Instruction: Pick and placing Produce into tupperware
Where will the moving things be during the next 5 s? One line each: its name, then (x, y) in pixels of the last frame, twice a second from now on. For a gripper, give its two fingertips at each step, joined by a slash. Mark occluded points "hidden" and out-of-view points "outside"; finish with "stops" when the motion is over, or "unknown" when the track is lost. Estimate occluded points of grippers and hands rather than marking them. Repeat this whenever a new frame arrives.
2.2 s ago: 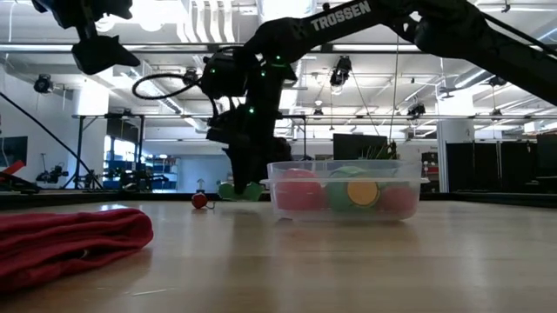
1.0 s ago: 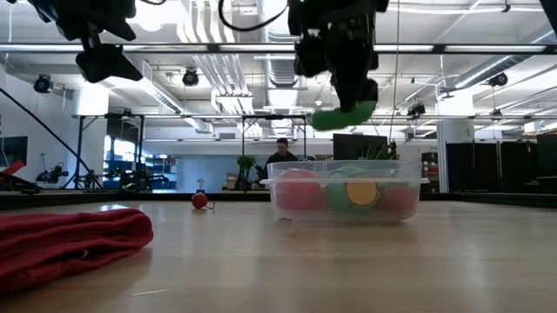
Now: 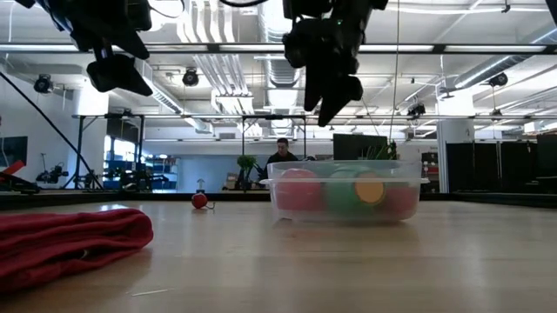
robot's left gripper: (151, 91)/(148, 58) (169, 97)/(168, 64) (181, 85)/(182, 51) (165, 94)/(167, 67) (178, 118)/(159, 115) (195, 156)/(180, 157) (209, 175)/(190, 177) (208, 188)/(192, 191) (205, 200)/(193, 204) (206, 202)/(198, 204) (203, 200)/(199, 201)
robot's right gripper: (308, 113)/(321, 126) (293, 95)/(305, 108) (295, 94)/(307, 103) (297, 97)/(309, 105) (320, 90)/(331, 98) (350, 47)/(363, 54) (360, 60)/(373, 65) (363, 73)/(376, 77) (366, 69)/(379, 72) stops

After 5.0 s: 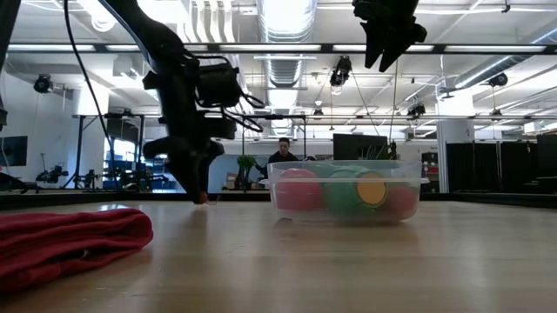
red toy cherry: (201, 197) (242, 102) (288, 99) (294, 180) (300, 200) (302, 203) (306, 203) stops
robot's left gripper: (203, 200)/(199, 201) (248, 110)/(246, 103) (293, 101)/(292, 93) (311, 151)/(321, 134) (296, 49)/(305, 19) outside outside outside (131, 15)/outside outside (129, 15)/outside
robot's right gripper: (368, 68)/(380, 72) (369, 68)/(383, 71) (371, 61)/(384, 66) (381, 51)/(391, 56) (396, 28)/(404, 36) outside/(441, 6) outside outside/(468, 23) outside outside outside/(453, 15)

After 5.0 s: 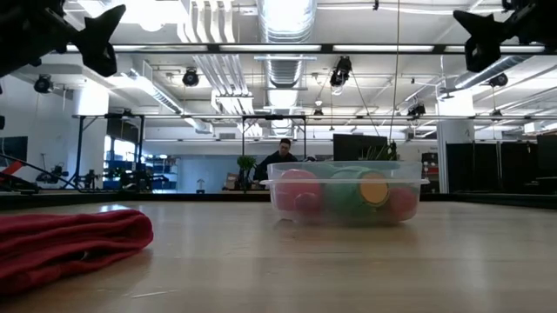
robot's left gripper: (129, 15)/outside (129, 18)/outside (129, 18)/outside (129, 18)/outside (129, 18)/outside (129, 18)/outside (129, 19)/outside (147, 55)/(141, 38) (138, 97)/(121, 83) (135, 101)/(118, 86) (135, 100)/(118, 85)
robot's right gripper: outside/(453, 15) (470, 35)/(443, 61) (448, 69)/(431, 89) (435, 82)/(426, 99) stops

